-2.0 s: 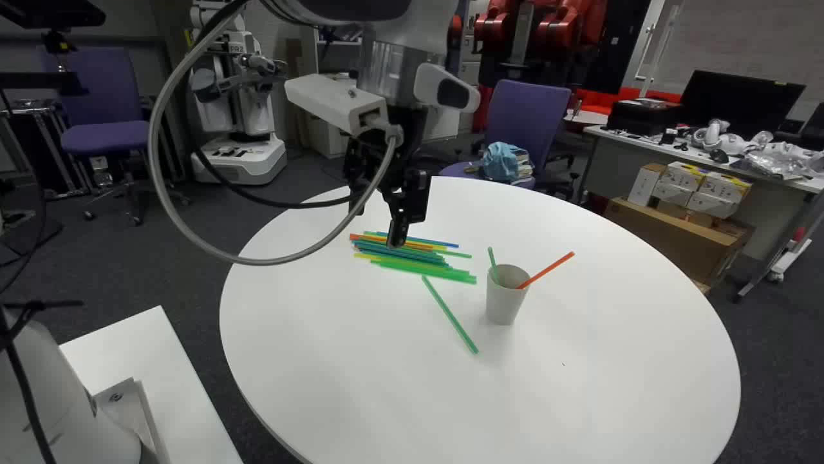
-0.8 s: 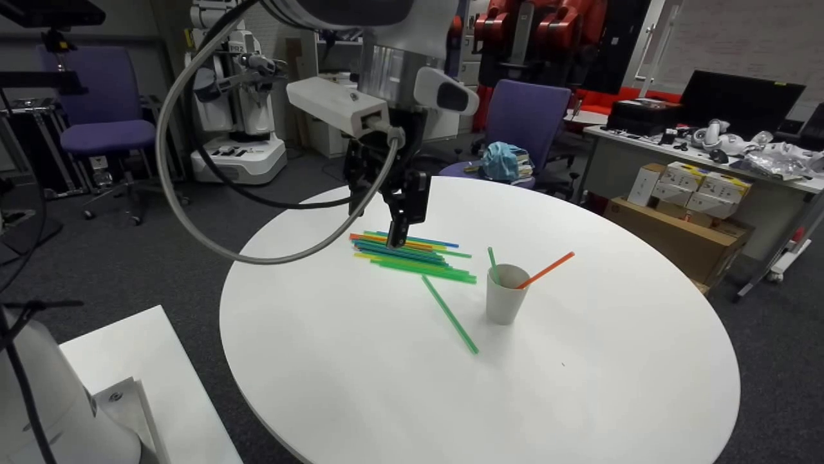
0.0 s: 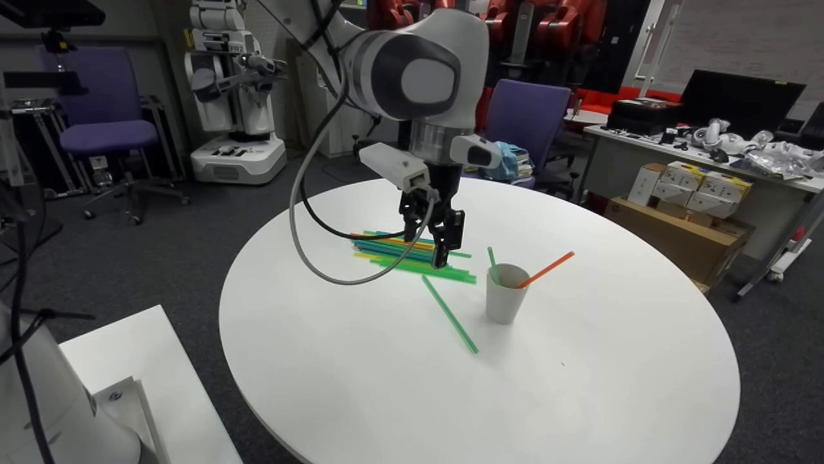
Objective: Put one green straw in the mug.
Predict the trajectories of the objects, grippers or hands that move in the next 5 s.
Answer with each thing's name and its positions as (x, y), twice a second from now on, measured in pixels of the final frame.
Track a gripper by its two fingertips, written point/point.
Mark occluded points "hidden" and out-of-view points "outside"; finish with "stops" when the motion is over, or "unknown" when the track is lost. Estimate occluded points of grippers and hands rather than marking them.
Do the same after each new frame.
gripper: (439, 269)/(411, 245) (443, 265)/(434, 240) (441, 266)/(438, 240) (445, 268)/(450, 243) (447, 282)/(465, 258) (433, 292)/(454, 272) (438, 300)/(457, 281) (437, 306)/(455, 286) (439, 313)/(459, 294) (441, 319)/(465, 304) (454, 311)/(464, 305)

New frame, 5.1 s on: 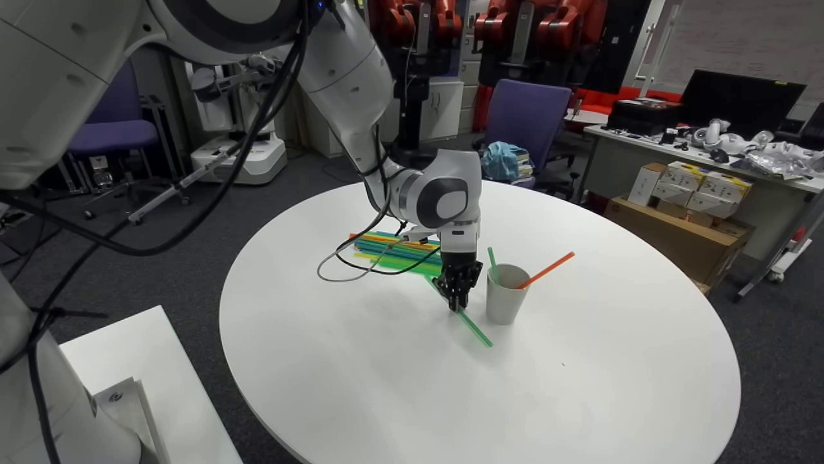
green straw: (458, 311) (459, 310) (467, 299) (472, 287) (476, 273) (483, 260) (509, 251) (552, 229) (550, 230) (548, 242) (550, 234)
green straw: (497, 281) (497, 281) (497, 281) (497, 281) (508, 275) (528, 264) stops
gripper: (455, 311)/(463, 306) (459, 308)/(460, 308) (465, 301)/(465, 301) (471, 286)/(471, 286) (475, 273)/(475, 273) (481, 261)/(482, 261) (506, 254)/(506, 254) (553, 227)/(553, 226) (547, 236)/(547, 236) (546, 252)/(546, 251) (551, 238)/(551, 238)

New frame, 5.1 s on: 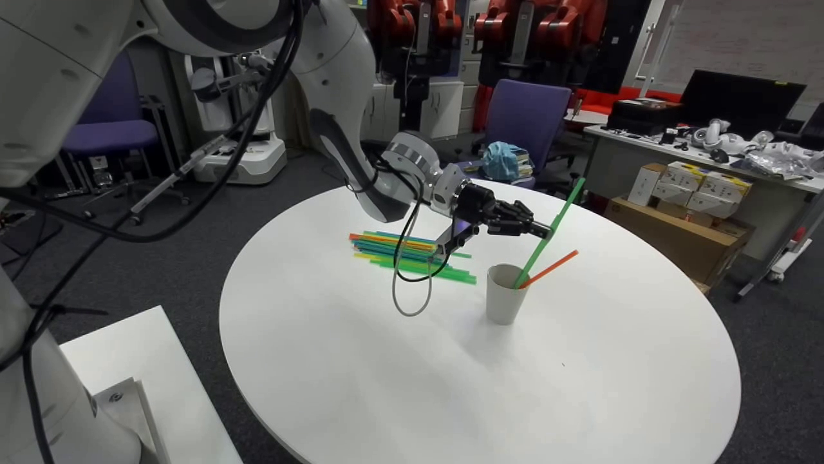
green straw: (550, 233) (547, 234) (540, 238) (526, 245) (507, 251) (485, 256) (463, 260) (444, 274) (425, 292) (407, 309) (399, 316)
gripper: (551, 235)/(552, 234) (553, 226)/(553, 225) (541, 248)/(542, 248) (527, 263)/(532, 255) (526, 238)/(535, 216) (511, 241)/(518, 214) (457, 249)/(463, 221) (413, 237)/(419, 211) (416, 255)/(415, 232) (440, 264)/(435, 243) (438, 268)/(437, 246)

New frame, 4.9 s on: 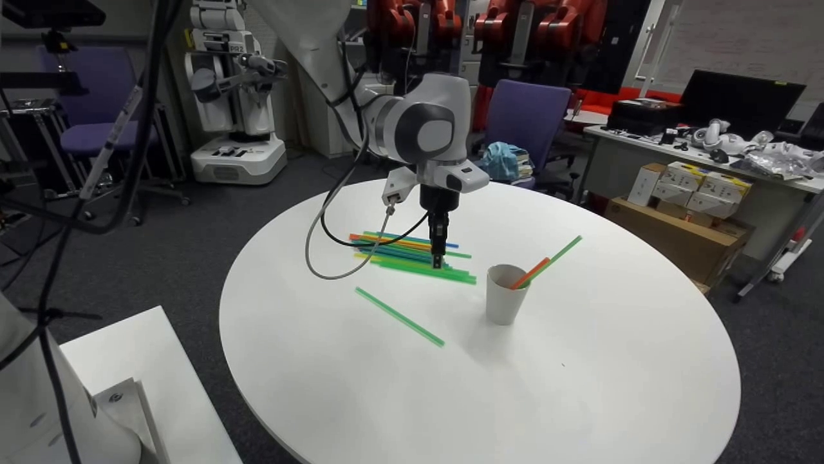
gripper: (438, 268)/(437, 246) (435, 276)/(438, 254) (407, 296)/(413, 273) (406, 304)/(417, 278) (411, 310)/(424, 284) (402, 311)/(414, 285) (386, 313)/(400, 288) (381, 327)/(399, 301) (387, 327)/(398, 312) (392, 322)/(394, 320) (397, 320)/(397, 320)

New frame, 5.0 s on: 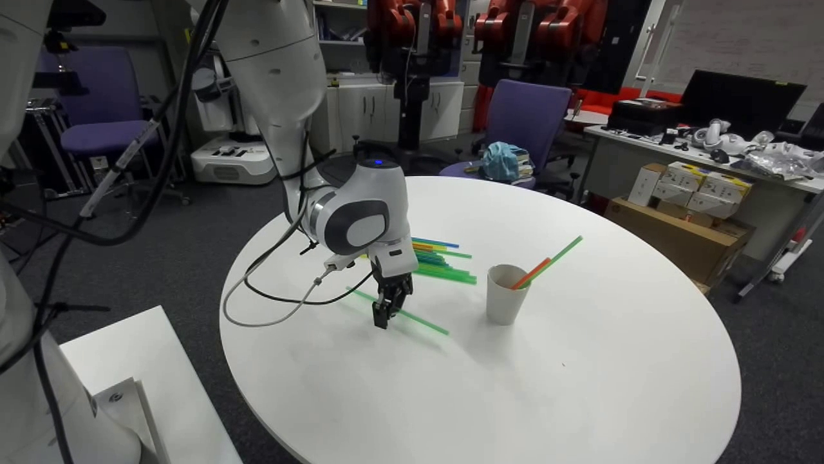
green straw: (397, 311) (415, 304) (422, 288) (429, 272) (433, 254) (436, 241) (444, 237) (455, 245) (464, 249) (473, 252) (479, 257)
gripper: (397, 320)/(397, 320) (414, 313)/(414, 313) (418, 292)/(418, 292) (433, 276)/(433, 276) (438, 263)/(438, 263) (435, 243)/(435, 243) (444, 245)/(444, 245) (452, 250)/(452, 250) (461, 251)/(461, 251) (471, 254)/(471, 254) (478, 255)/(478, 255)

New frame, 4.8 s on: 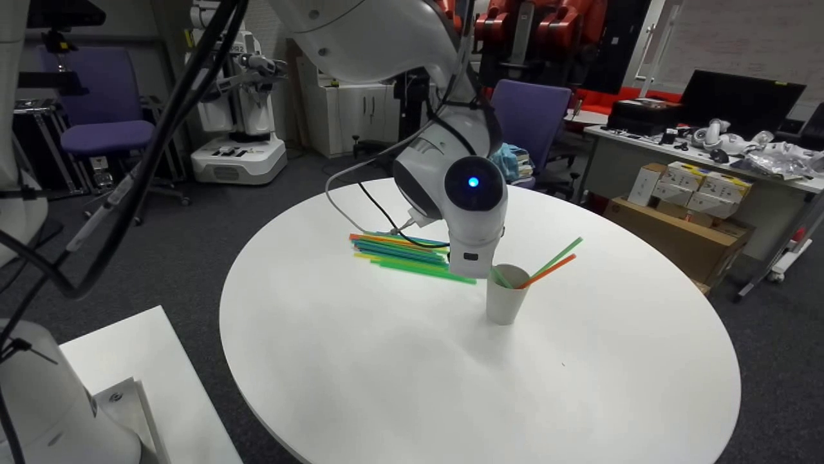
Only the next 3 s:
gripper: (476, 255)/(476, 255) (481, 254)/(481, 254) (476, 260)/(486, 253) (467, 267)/(495, 247) (466, 238)/(489, 205) (423, 219)/(434, 185) (405, 265)/(409, 235)

